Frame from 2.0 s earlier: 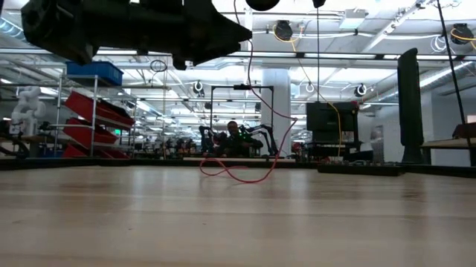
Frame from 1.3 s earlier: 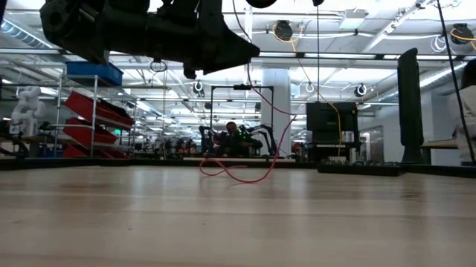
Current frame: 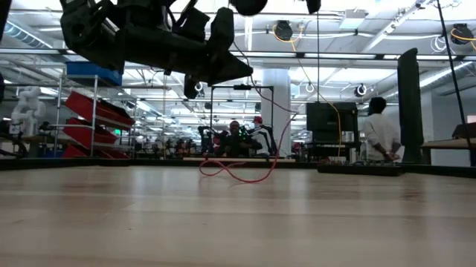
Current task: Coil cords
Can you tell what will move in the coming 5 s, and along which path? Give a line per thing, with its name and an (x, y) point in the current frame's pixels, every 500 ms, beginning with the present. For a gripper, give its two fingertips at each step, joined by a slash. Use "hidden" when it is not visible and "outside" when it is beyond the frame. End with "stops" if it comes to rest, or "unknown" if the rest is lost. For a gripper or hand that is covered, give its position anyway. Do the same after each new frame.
red cord: (264, 122) (281, 119) (281, 119) (281, 119) (285, 118) (290, 116) (286, 112) (271, 108) (257, 108) (253, 119) (234, 124)
black spool: (248, 0) (244, 4) (245, 6) (245, 9) (244, 10) (242, 9) (242, 12) (243, 20) stops
robot's left gripper: (251, 71)/(251, 71) (273, 52)/(273, 52) (278, 55)/(278, 55) (276, 56)/(276, 56) (268, 62)/(268, 62) (285, 42)/(285, 42) (286, 22)/(286, 22) outside outside (258, 27)/(258, 27) (258, 2)/outside
robot's right gripper: outside (253, 13)/(253, 13) (254, 15)/(254, 15) (256, 11)/(256, 11) (256, 10)/(256, 10) (254, 9)/(254, 9) (255, 10)/(255, 10) (256, 14)/(256, 14) (258, 19)/(258, 19) stops

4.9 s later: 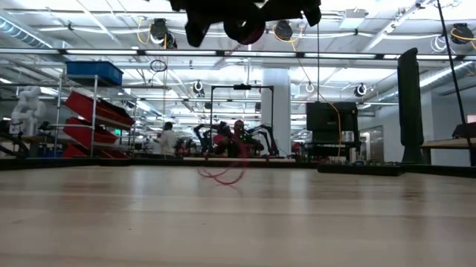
red cord: (232, 122) (240, 131) (241, 133) (240, 133) (237, 133) (236, 131) (250, 128) (264, 125) (269, 123) (260, 129) (248, 136)
black spool: (245, 23) (244, 22) (244, 21) (244, 21) (244, 21) (240, 14) (239, 10) (244, 18) (248, 28) (250, 34) (252, 39)
robot's left gripper: (262, 16)/(265, 5) outside (213, 31)/(224, 29) (217, 61)/(228, 59) (221, 62)/(225, 61) (223, 63)/(224, 63) (240, 47)/(241, 47) (258, 18)/(258, 17) (267, 0)/(267, 0) outside outside
robot's right gripper: (258, 18)/(258, 18) (258, 18)/(258, 18) (257, 17)/(257, 17) (257, 16)/(257, 16) (257, 16)/(257, 16) (255, 11)/(255, 11) (252, 4)/(252, 4) (259, 10)/(259, 10) (258, 20)/(258, 20) (257, 24)/(257, 24) (258, 29)/(258, 29)

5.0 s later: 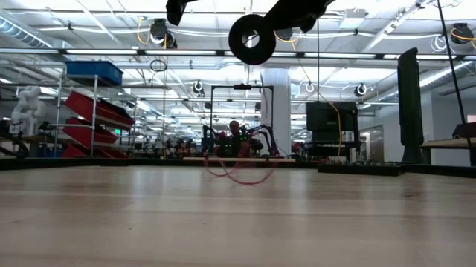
red cord: (248, 136) (243, 137) (247, 128) (248, 125) (249, 123) (253, 122) (265, 120) (283, 119) (294, 116) (289, 111) (275, 109)
black spool: (252, 39) (254, 38) (261, 7) (265, 0) (264, 0) (264, 0) (264, 0) (264, 0) (269, 9) (275, 30) (276, 21)
robot's left gripper: outside (218, 10)/(219, 8) (223, 31)/(230, 17) (235, 89)/(249, 91) (241, 92)/(252, 94) (246, 91)/(247, 91) (264, 72)/(264, 72) (279, 69)/(279, 69) (303, 36)/(303, 36) outside outside
robot's right gripper: (258, 29)/(258, 29) (260, 28)/(260, 28) outside outside outside outside outside outside outside (282, 19)/(282, 19) (280, 16)/(280, 16)

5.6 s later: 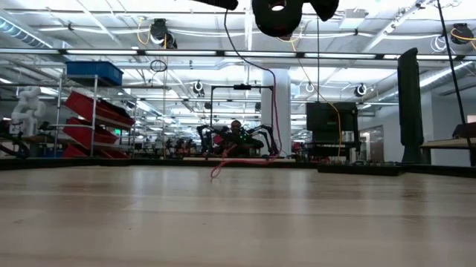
red cord: (259, 105) (246, 107) (228, 106) (242, 108) (243, 108) (244, 108) (241, 108) stops
black spool: (277, 11) (269, 2) (262, 0) stops
robot's left gripper: (235, 5)/(235, 5) (235, 8)/(236, 7) (228, 1)/outside (227, 33)/(232, 25) (250, 64)/(262, 54) (249, 66)/(261, 56) (248, 66)/(260, 56) (250, 65)/(258, 58) (256, 61)/(258, 59) (254, 65)/(261, 57) (254, 66)/(258, 62)
robot's right gripper: (282, 1)/(282, 1) outside outside outside stops

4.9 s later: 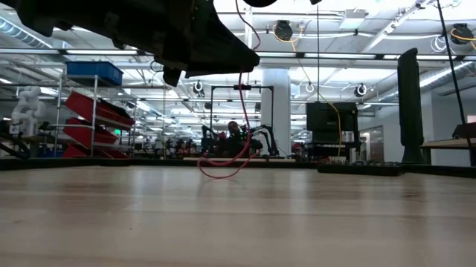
red cord: (239, 107) (241, 107) (254, 101) (272, 95) (283, 91) (255, 80) (203, 80) (185, 85) (168, 90) (184, 97) (237, 112)
black spool: (260, 0) (260, 0) (259, 0) (260, 8) (262, 24) (262, 21) (269, 7) (271, 0) hidden hidden hidden
robot's left gripper: (254, 66)/(259, 61) (256, 64)/(256, 64) (266, 71)/(266, 70) (293, 27)/(293, 27) outside outside outside outside outside outside outside
robot's right gripper: outside outside outside outside (270, 13)/(270, 13) (270, 14)/(270, 14) outside outside outside stops

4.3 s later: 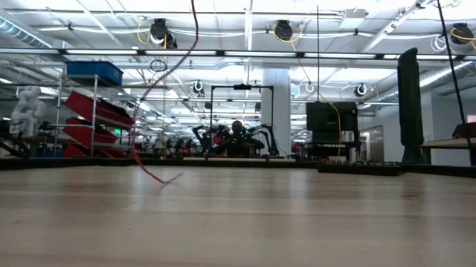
red cord: (164, 90) (216, 106) (245, 108) (246, 103) (249, 108) (239, 112) (220, 102) (207, 93) (202, 93) (198, 92) (195, 91)

